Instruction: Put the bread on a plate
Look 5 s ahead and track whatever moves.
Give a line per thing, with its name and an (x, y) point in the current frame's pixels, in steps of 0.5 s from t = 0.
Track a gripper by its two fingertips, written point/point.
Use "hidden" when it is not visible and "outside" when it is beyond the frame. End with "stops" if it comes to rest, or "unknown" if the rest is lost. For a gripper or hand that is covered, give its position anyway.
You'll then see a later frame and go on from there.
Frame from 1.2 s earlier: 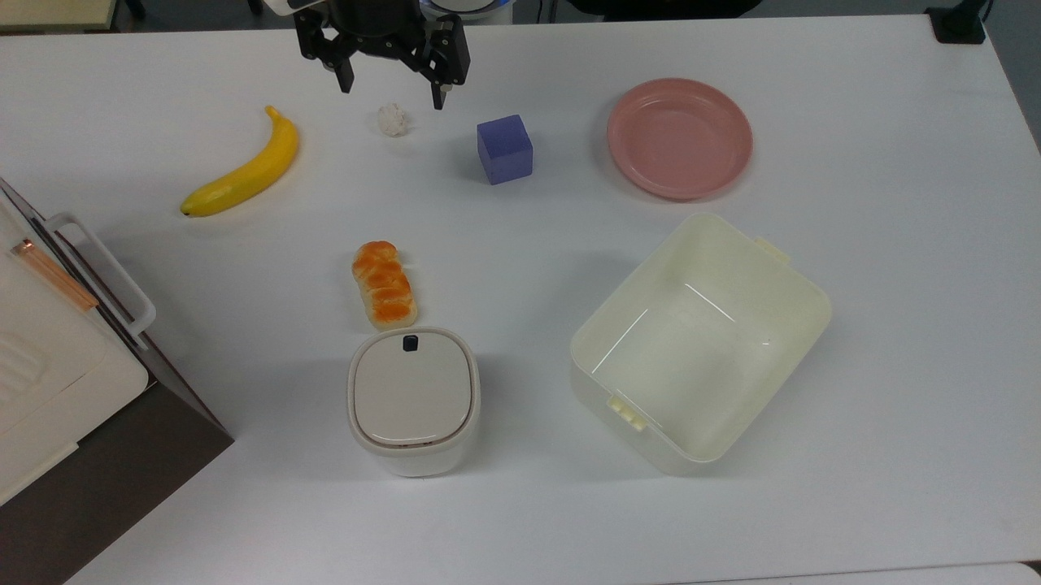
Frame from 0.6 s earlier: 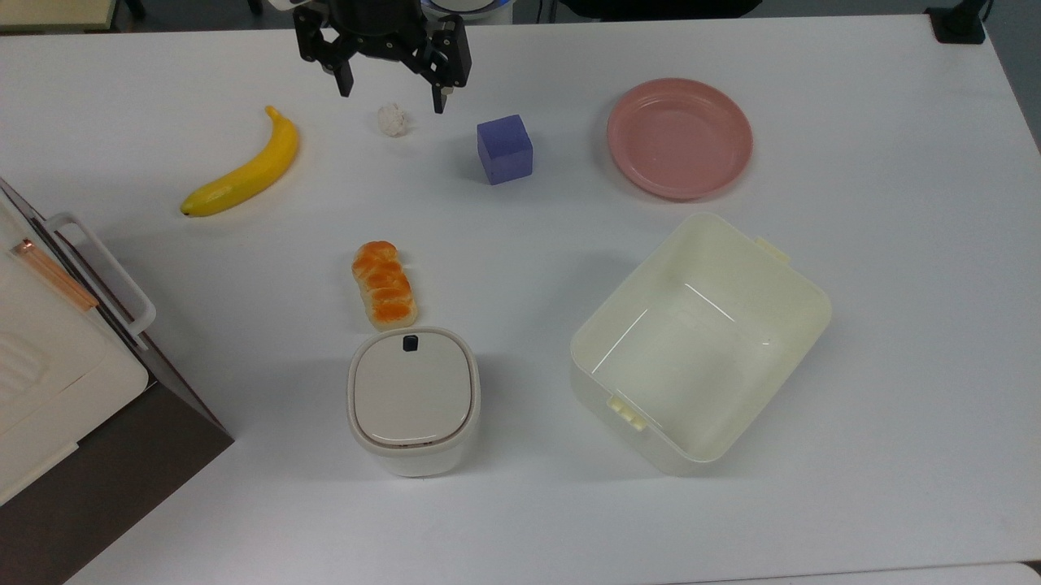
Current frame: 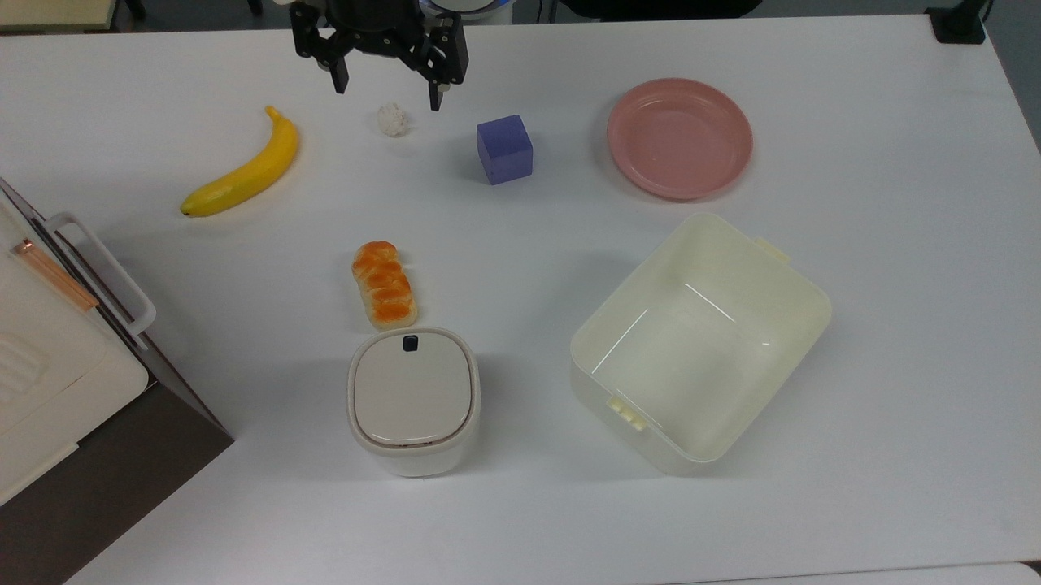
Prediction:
golden bread roll: (385, 284) (385, 284) (385, 284) (385, 284) (385, 284) (385, 284) (385, 284) (385, 284) (385, 284) (422, 243) (533, 164)
black two-finger gripper: (340, 93)/(434, 111) (343, 90)/(437, 106) (344, 91)/(439, 107) (359, 121)/(451, 137) (383, 202)/(467, 218) (384, 261)/(461, 277) (377, 281)/(450, 295) (362, 286)/(421, 295) (367, 287)/(404, 292) (407, 243)/(439, 243) (524, 161)/(551, 152)

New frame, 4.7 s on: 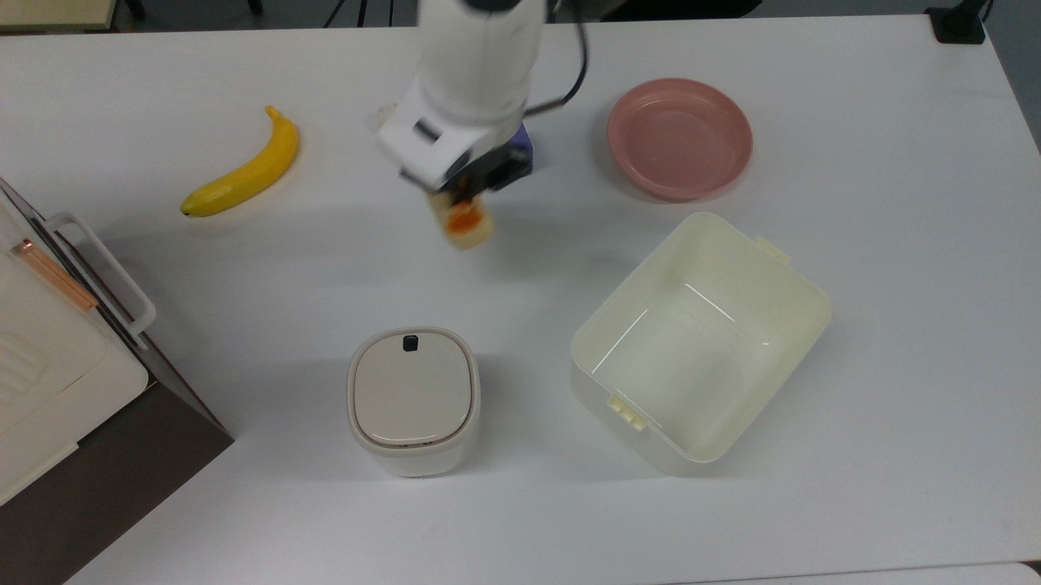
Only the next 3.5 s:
golden bread roll: (459, 206) (589, 132) (684, 79) (704, 118) (696, 153) stops
black two-finger gripper: (446, 203)/(475, 198) (584, 129)/(609, 117) (686, 79)/(706, 64) (697, 70)/(741, 57) (658, 81)/(728, 70) (523, 94)/(608, 90) (367, 87)/(463, 96) (326, 63)/(425, 77)

